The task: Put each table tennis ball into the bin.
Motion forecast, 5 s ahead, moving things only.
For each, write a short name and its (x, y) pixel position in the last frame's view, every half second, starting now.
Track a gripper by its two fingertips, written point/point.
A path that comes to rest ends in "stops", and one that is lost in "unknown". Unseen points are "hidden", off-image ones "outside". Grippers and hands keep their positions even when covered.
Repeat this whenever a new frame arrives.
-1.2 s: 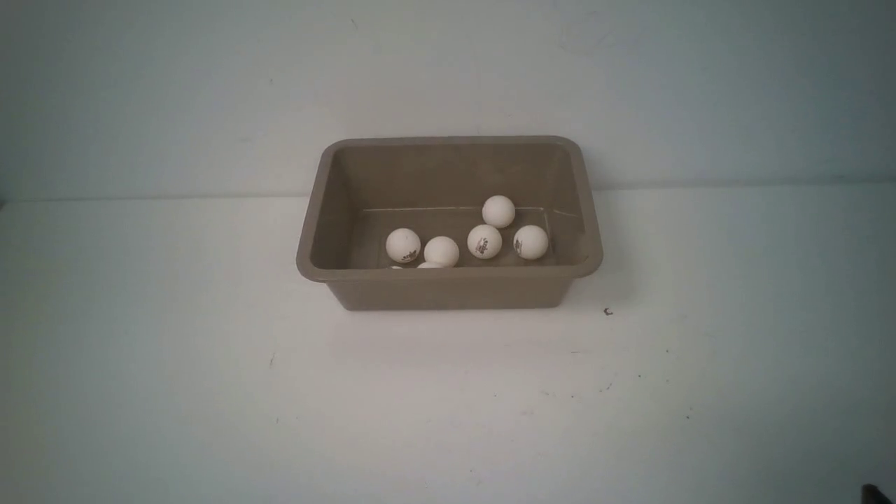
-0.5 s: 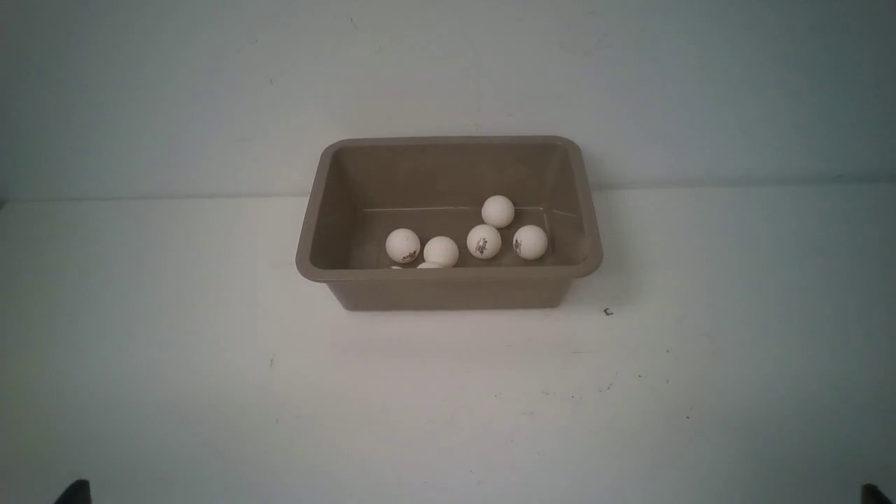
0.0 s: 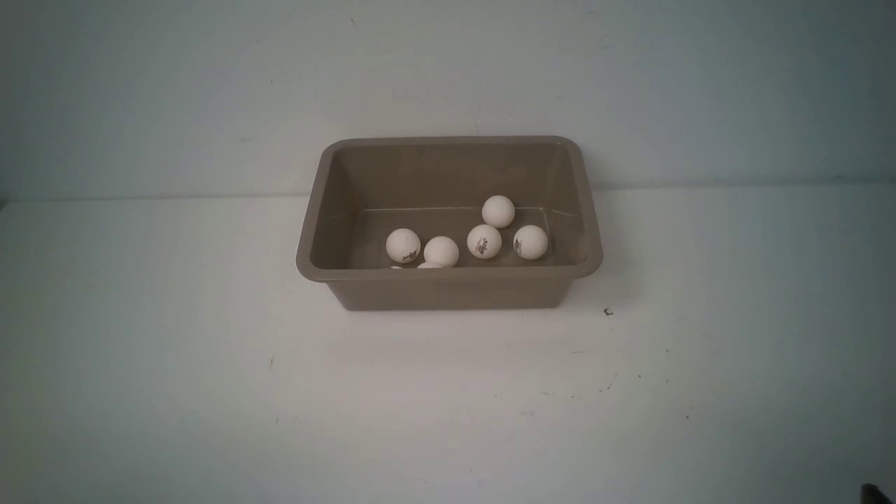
robot's right gripper: (881, 501)/outside (881, 501)/outside (881, 501)/outside (881, 501)/outside (881, 501)/outside (883, 502)/outside outside outside outside outside outside

